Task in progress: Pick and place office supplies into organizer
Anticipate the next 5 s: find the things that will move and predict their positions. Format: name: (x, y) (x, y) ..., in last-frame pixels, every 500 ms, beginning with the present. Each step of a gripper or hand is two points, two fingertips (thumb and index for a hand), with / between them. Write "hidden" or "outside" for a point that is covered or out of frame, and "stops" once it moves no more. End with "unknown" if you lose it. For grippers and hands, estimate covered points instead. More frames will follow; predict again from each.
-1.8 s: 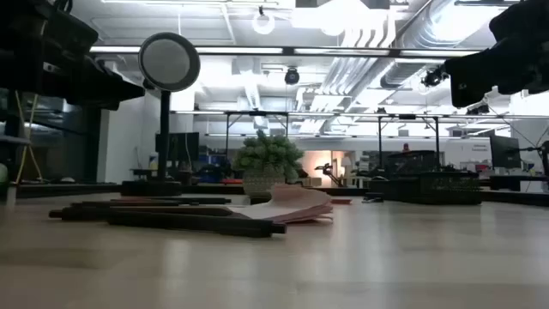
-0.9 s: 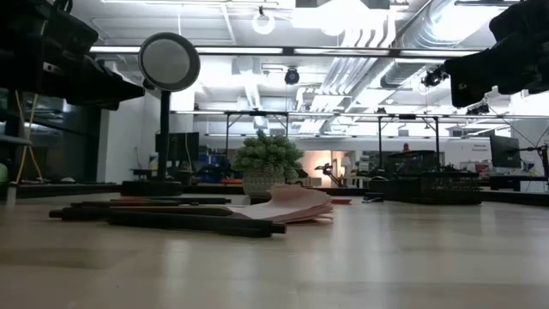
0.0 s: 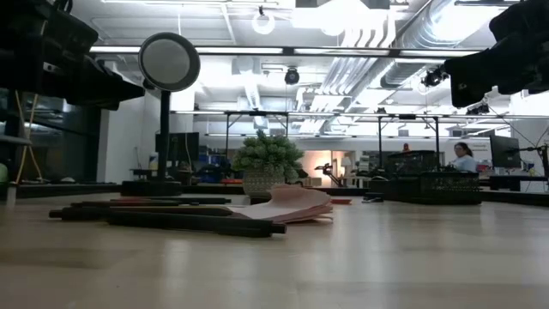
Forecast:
robot's left gripper: (143, 93)/(143, 93) (143, 93)/(143, 93) (143, 93)/(143, 93) (143, 93)/(143, 93) (143, 93)/(143, 93) (148, 84)/(148, 84) (152, 88)/(152, 88) (148, 21)/(148, 21) (157, 3)/(157, 3) outside (147, 37)/(146, 37)
robot's right gripper: (444, 68)/(444, 68) (444, 68)/(444, 68) (444, 68)/(444, 68) (444, 68)/(444, 68) (444, 68)/(444, 68) (443, 58)/(443, 58) (443, 54)/(443, 54) (447, 20)/(447, 20) outside outside (363, 41)/(363, 41)

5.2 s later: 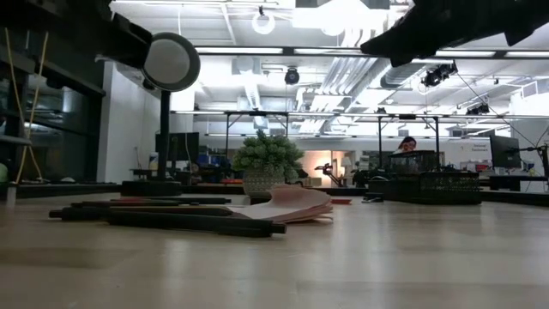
robot's left gripper: (145, 50)/(145, 50) (141, 55)/(141, 55) (126, 64)/(126, 64) (138, 63)/(138, 63) stops
robot's right gripper: (359, 50)/(359, 50) (355, 78)/(355, 78) (342, 104)/(342, 104) (336, 134)/(336, 134) (344, 149)/(344, 149) (368, 173)/(368, 173) (369, 189)/(366, 189) (365, 192)/(356, 190) (366, 192)/(358, 190) (372, 203)/(363, 201) (371, 206)/(370, 206)

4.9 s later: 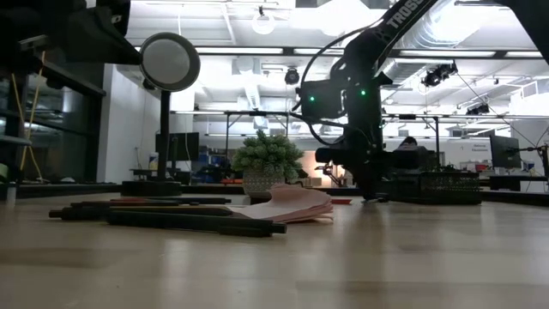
black binder clip: (377, 198) (366, 198) stops
robot's right gripper: (370, 206)/(370, 206) (365, 199)/(364, 199) (347, 179)/(347, 179) (366, 192)/(366, 192) (361, 193)/(360, 193) (356, 194)/(349, 192) (358, 194)/(352, 193) (360, 195)/(355, 194) (360, 196)/(355, 195) (367, 204)/(363, 204) (371, 203)/(369, 203)

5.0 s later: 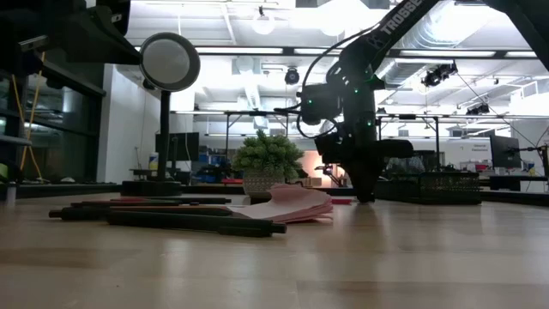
black binder clip: (365, 197) (365, 197) (365, 197) (366, 197) (355, 188) (356, 158) (372, 164) (380, 172) (382, 177) hidden hidden
human hand: outside outside outside outside outside (320, 167)/(316, 169) (336, 167)/(332, 169) (331, 167)/(327, 169) (319, 167)/(315, 169) outside outside
robot's right gripper: (371, 203)/(369, 203) (364, 195)/(360, 195) (362, 197)/(358, 197) (366, 212)/(366, 212) (352, 188)/(352, 188) (362, 159)/(362, 159) (377, 164)/(377, 164) (381, 168)/(381, 168) (388, 175)/(388, 175) (387, 175)/(389, 174) (384, 170)/(387, 167)

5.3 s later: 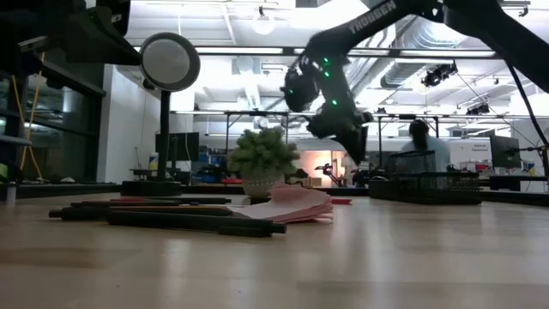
human hand: outside outside outside outside outside (461, 135)/(461, 130) (481, 137)/(480, 134) outside outside outside outside
robot's right gripper: (363, 160)/(366, 158) (347, 151)/(349, 150) (323, 149)/(322, 149) (287, 139)/(281, 139) (315, 181)/(303, 180) (282, 183)/(277, 183) (285, 200)/(276, 199) (286, 202)/(277, 200) (284, 202)/(275, 200) (287, 210)/(279, 209) (293, 217)/(293, 217)

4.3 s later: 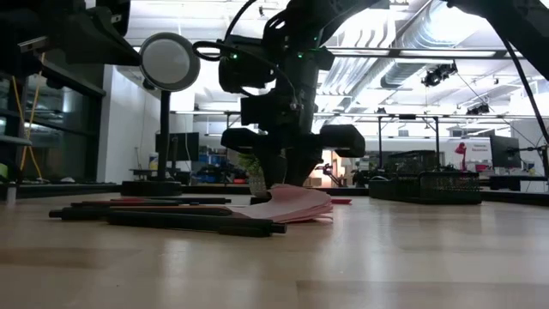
black binder clip: (263, 200) (266, 198) (270, 197) (284, 177) (317, 157) (335, 123) (372, 137) (382, 159) (383, 176) (383, 184) hidden
robot's right gripper: (287, 208)/(278, 207) (292, 216)/(291, 216) (293, 208)/(293, 208) (302, 174)/(302, 174) (333, 156)/(333, 156) (345, 117)/(345, 117) (380, 135)/(380, 135) (397, 165)/(397, 165) (391, 171)/(392, 170) (389, 169)/(391, 166) (367, 148)/(369, 144)

